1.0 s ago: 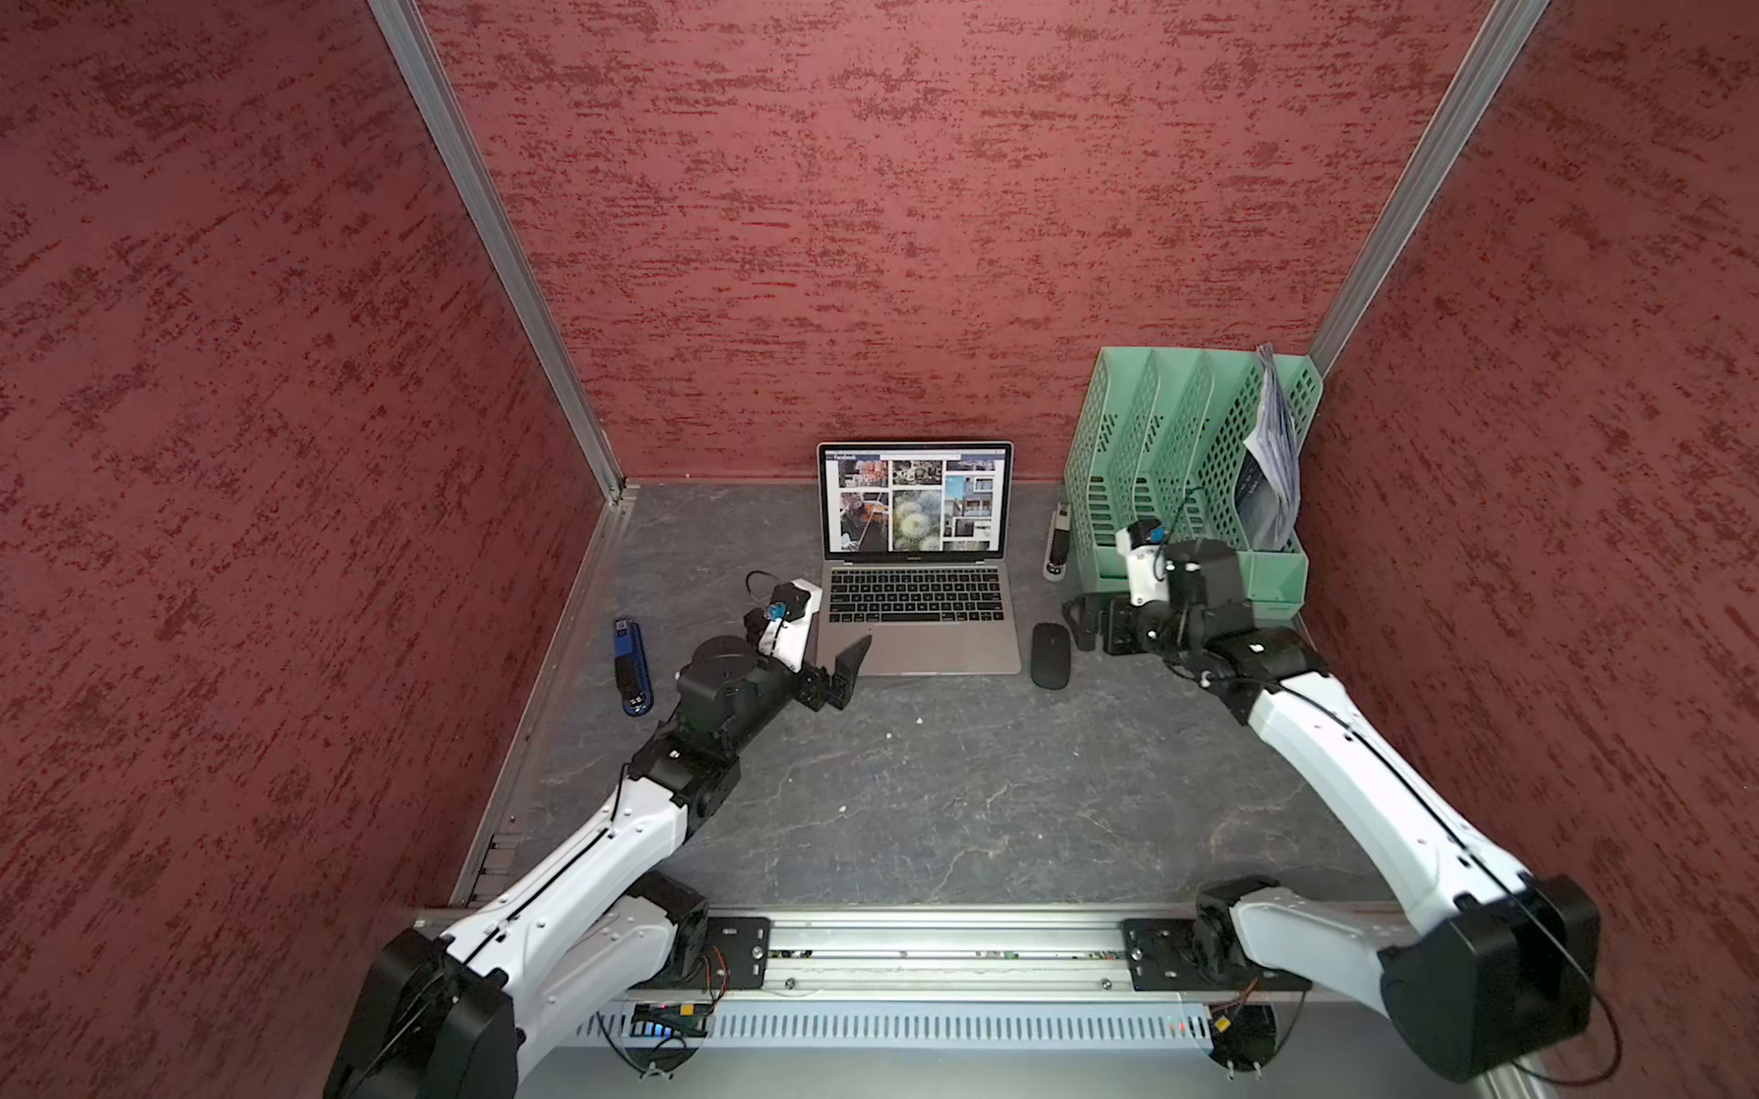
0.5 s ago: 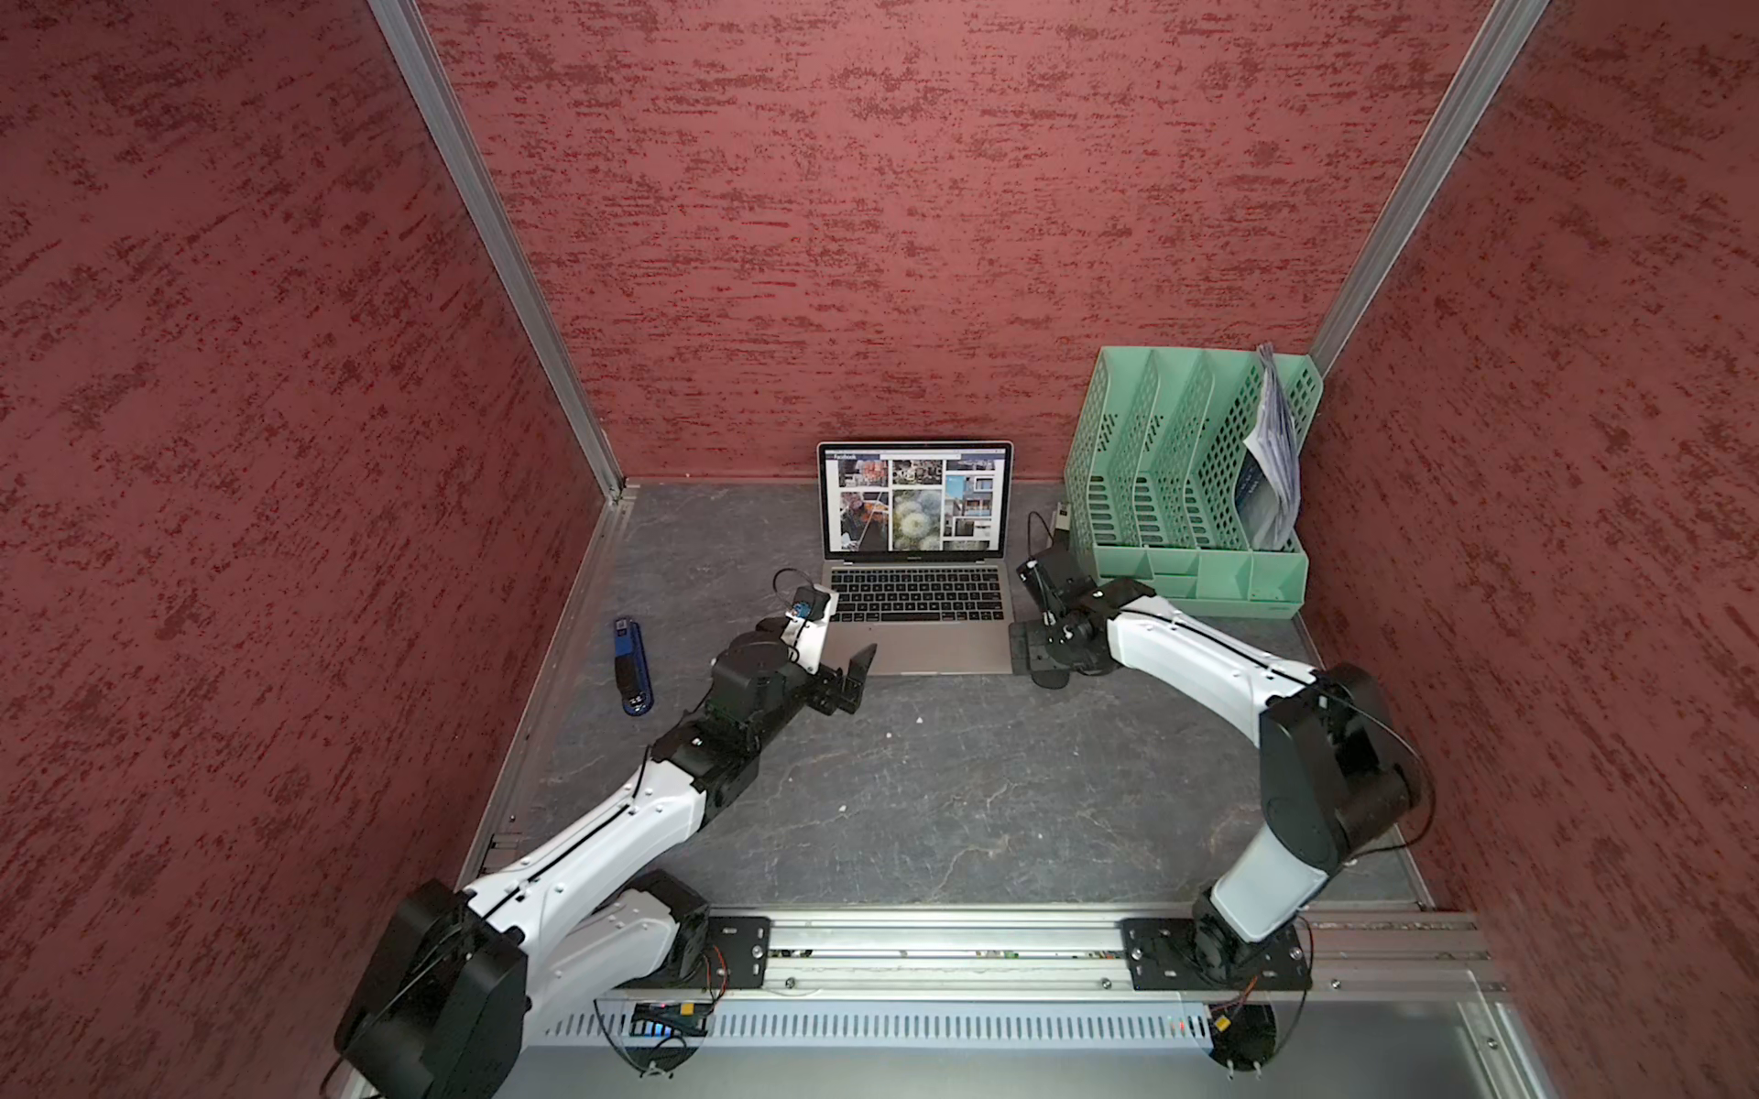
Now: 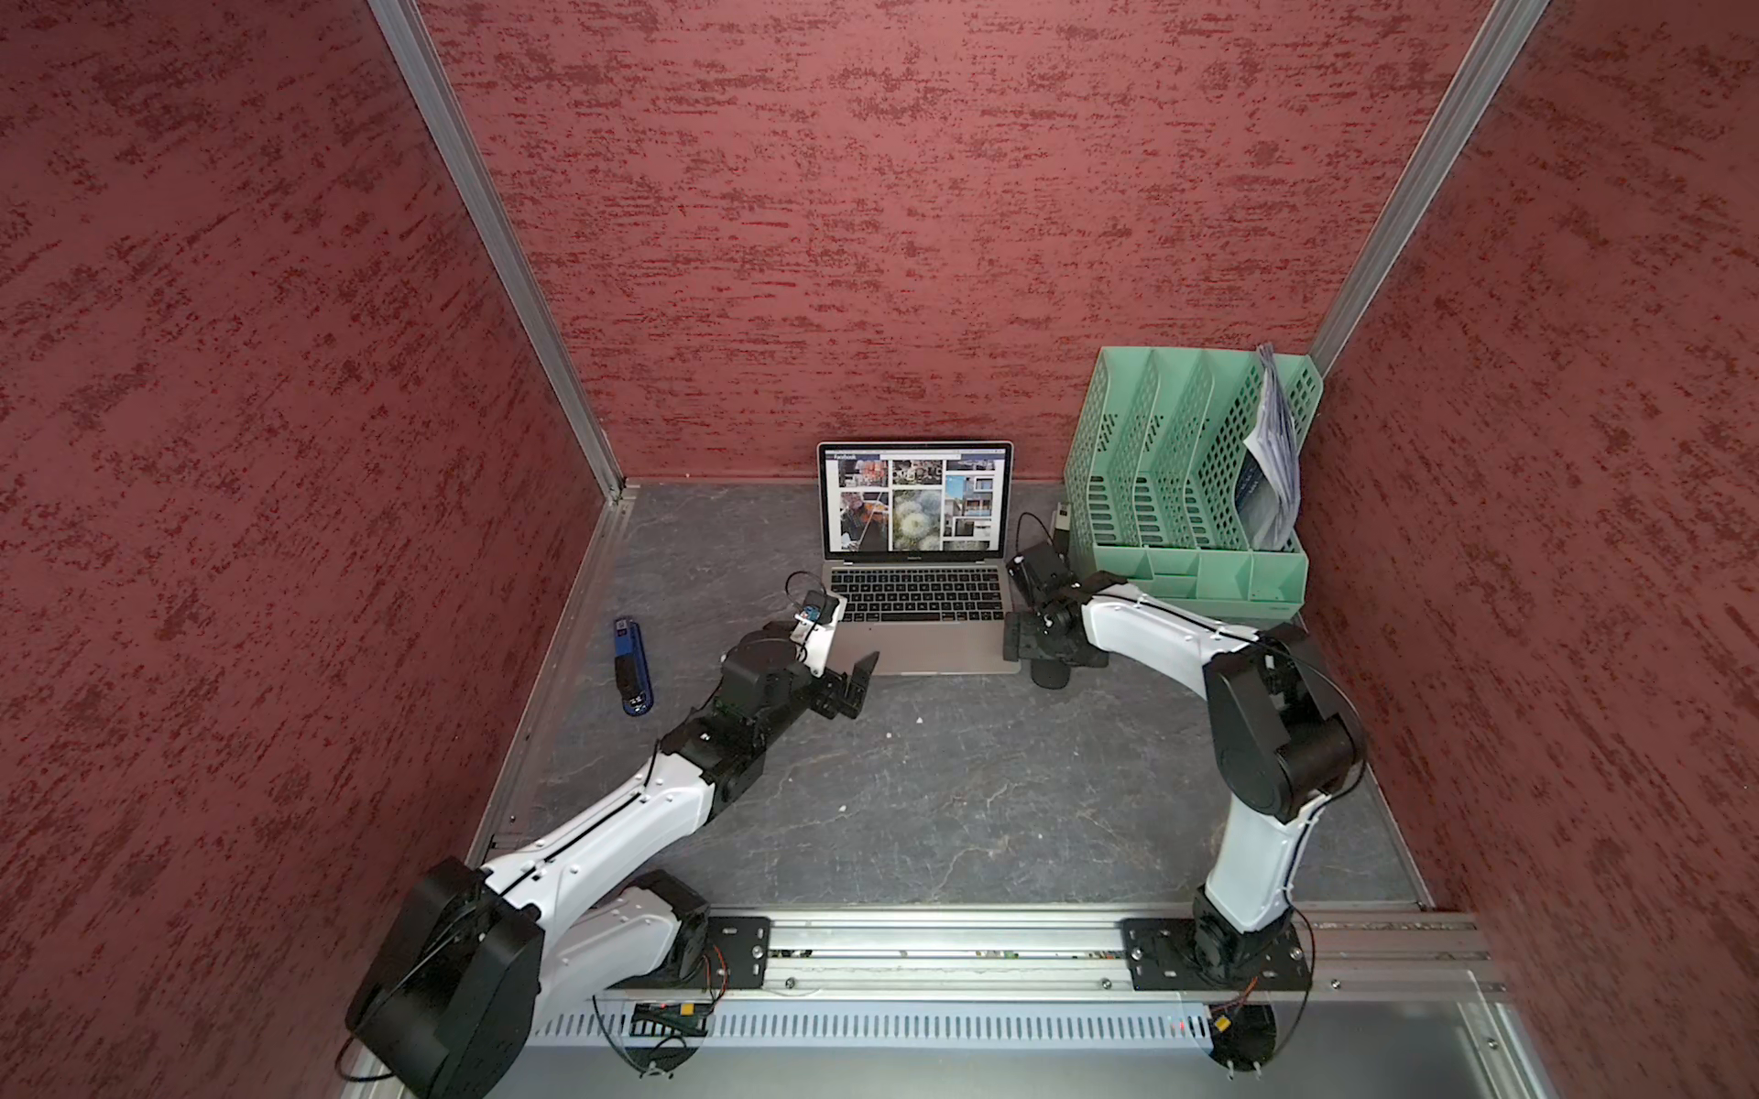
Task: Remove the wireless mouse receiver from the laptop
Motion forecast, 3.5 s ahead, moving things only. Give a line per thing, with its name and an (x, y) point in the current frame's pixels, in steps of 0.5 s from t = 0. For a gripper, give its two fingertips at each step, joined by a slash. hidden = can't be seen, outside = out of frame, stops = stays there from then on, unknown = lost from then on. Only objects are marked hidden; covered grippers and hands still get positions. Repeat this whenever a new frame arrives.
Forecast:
robot's left gripper: (814, 624)/(876, 655) (815, 627)/(876, 658) (814, 627)/(876, 657) (814, 627)/(875, 657) (814, 627)/(875, 657) (715, 582)/(788, 590) (668, 640)/(737, 633) (693, 608)/(757, 608)
robot's right gripper: (1022, 645)/(1085, 649) (1029, 648)/(1087, 656) (1032, 654)/(1077, 657) (1033, 649)/(1072, 647) (1024, 645)/(1083, 641) (1100, 574)/(1173, 572) (1107, 652)/(1172, 650) (1114, 609)/(1179, 608)

